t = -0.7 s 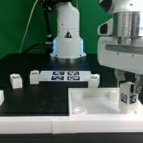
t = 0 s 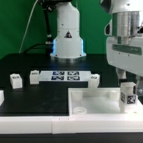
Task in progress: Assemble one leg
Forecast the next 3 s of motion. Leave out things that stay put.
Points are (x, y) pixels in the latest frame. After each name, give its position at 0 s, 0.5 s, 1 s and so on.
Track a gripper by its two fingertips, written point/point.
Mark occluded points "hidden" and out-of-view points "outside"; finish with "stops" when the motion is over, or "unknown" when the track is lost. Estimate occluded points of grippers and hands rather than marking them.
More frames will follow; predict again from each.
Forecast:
white table leg with tags: (129, 98) (129, 98) (129, 98) (128, 98) (124, 98) (117, 98) (112, 97)
white square tabletop: (103, 104) (103, 104) (103, 104) (103, 104) (99, 103) (93, 101) (90, 101)
gripper: (124, 87)/(137, 93) (120, 86)/outside (116, 88)/outside (115, 89)/(142, 89) (122, 89)/(135, 90) (110, 87)/(122, 90) (103, 85)/(117, 90)

